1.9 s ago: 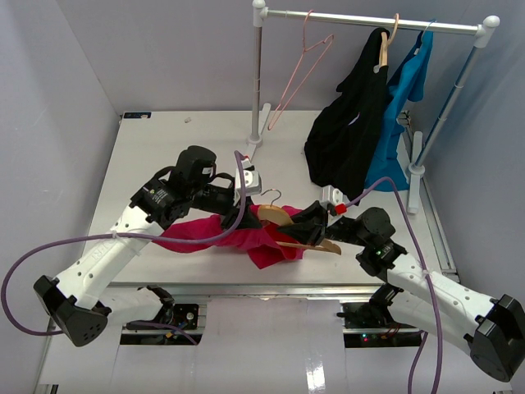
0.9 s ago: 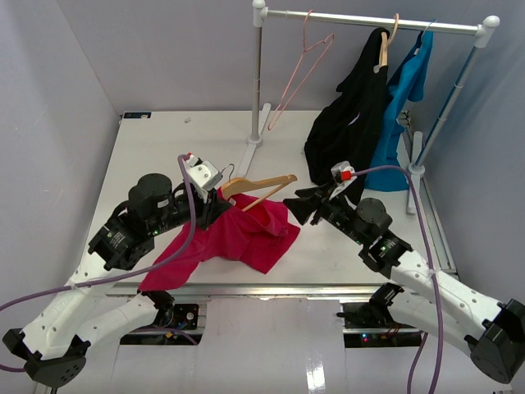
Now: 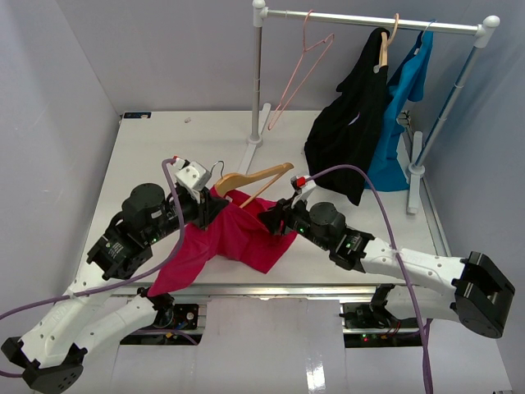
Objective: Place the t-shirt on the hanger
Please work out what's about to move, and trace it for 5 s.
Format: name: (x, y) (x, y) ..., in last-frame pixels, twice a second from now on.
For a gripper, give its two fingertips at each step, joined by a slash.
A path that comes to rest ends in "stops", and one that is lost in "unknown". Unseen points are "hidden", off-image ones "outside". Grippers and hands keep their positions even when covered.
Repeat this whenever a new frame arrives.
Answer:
red t-shirt: (224, 238) (223, 238) (232, 236) (235, 234) (241, 236) (249, 240) (257, 255) (260, 259) (263, 260) (265, 258) (267, 257)
wooden hanger: (236, 188) (232, 191) (240, 203) (245, 205) (254, 211) (263, 218) (268, 238) (270, 243) (273, 242) (277, 241) (281, 239)
robot's left gripper: (224, 197)/(228, 199) (219, 199)/(223, 202) (220, 214)/(223, 218) (223, 219)/(226, 223) (224, 217)/(227, 221) (251, 225)/(252, 228) (261, 243)/(261, 247) (263, 245)/(262, 249) (264, 244)/(264, 248) (266, 239)/(265, 243) (266, 231)/(266, 235)
robot's right gripper: (258, 214)/(267, 209) (276, 206)/(276, 206) (305, 186)/(305, 186) (312, 182)/(312, 182) (317, 184)/(317, 184) (282, 193)/(282, 193) (282, 218)/(286, 206) (277, 227)/(279, 209) (258, 235)/(259, 218) (260, 225)/(261, 222) (272, 223)/(273, 220)

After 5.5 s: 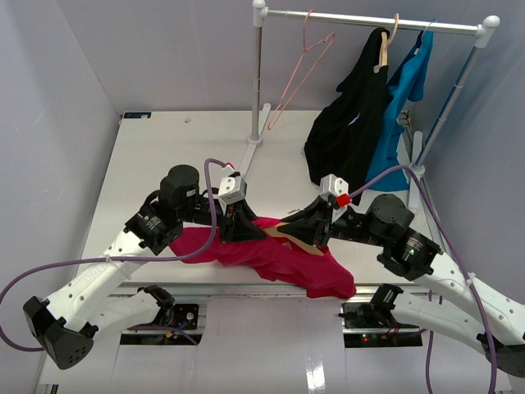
red t-shirt: (269, 255) (279, 254) (288, 249) (298, 229) (299, 227) (293, 243) (284, 251) (276, 252) (273, 249) (268, 243) (255, 236)
wooden hanger: (285, 237) (290, 233) (295, 224) (300, 192) (297, 188) (288, 212) (277, 224) (269, 225) (269, 218) (268, 208) (257, 199)
robot's left gripper: (267, 229)/(266, 234) (263, 223)/(263, 227) (239, 200)/(249, 216) (213, 185)/(227, 201) (217, 187)/(231, 201) (246, 183)/(253, 204) (267, 203)/(266, 223) (267, 216)/(267, 219) (269, 217)/(269, 223) (256, 198)/(258, 201) (241, 189)/(243, 193)
robot's right gripper: (278, 224)/(279, 221) (284, 225)/(285, 222) (286, 206)/(288, 203) (296, 149)/(298, 145) (300, 170)/(302, 167) (281, 206)/(283, 203) (265, 206)/(266, 203) (260, 211)/(261, 208) (258, 208)/(258, 205) (278, 189)/(293, 172) (294, 195)/(305, 183)

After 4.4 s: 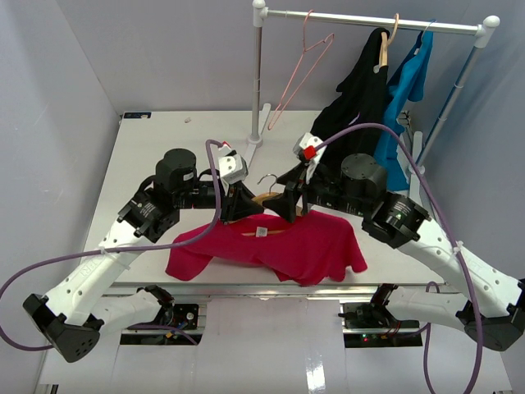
red t-shirt: (271, 245) (258, 237) (245, 230) (240, 227) (240, 227) (240, 236) (240, 252) (245, 253) (252, 253) (282, 244) (303, 229)
wooden hanger: (270, 210) (259, 201) (249, 192) (244, 189) (243, 190) (245, 202) (250, 223) (253, 225) (257, 219) (281, 202) (312, 180)
robot's left gripper: (263, 205)/(264, 209) (245, 191)/(247, 195) (234, 184)/(236, 189) (228, 183)/(231, 188) (226, 184)/(228, 189) (235, 202)/(236, 207) (243, 217)/(243, 222) (250, 225)/(249, 230) (251, 216)/(251, 221) (234, 176)/(250, 203) (219, 165)/(243, 181)
robot's right gripper: (263, 201)/(276, 180) (292, 194)/(304, 180) (308, 192)/(317, 183) (316, 185)/(324, 180) (330, 178)/(330, 177) (313, 213)/(327, 191) (292, 238)/(295, 210) (283, 246)/(283, 221) (281, 234)/(281, 229) (307, 226)/(309, 222) (337, 224)/(340, 222)

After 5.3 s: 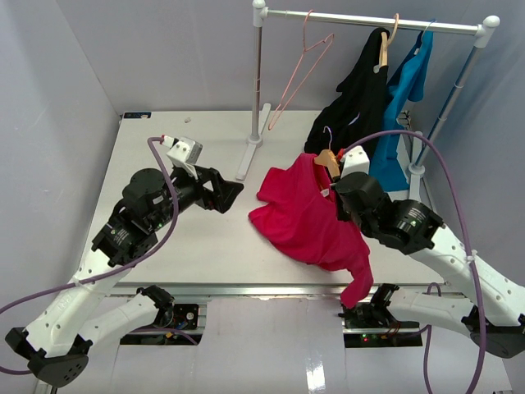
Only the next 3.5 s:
red t-shirt: (315, 222) (316, 182) (324, 158) (323, 147) (324, 134) (318, 139) (315, 140) (313, 143)
wooden hanger: (328, 169) (334, 113) (345, 77) (347, 61) (362, 44) (345, 54) (340, 57) (339, 58)
robot's left gripper: (216, 171)/(241, 183) (240, 184)/(261, 190) (254, 226)/(269, 232) (256, 231)/(271, 239) (257, 234)/(272, 242) stops
robot's right gripper: (337, 199)/(341, 198) (332, 147)/(337, 147) (339, 114)/(344, 114) (341, 97)/(346, 97) (352, 83)/(357, 83) (337, 86)/(341, 86) (328, 83)/(350, 84) (336, 94)/(369, 94)

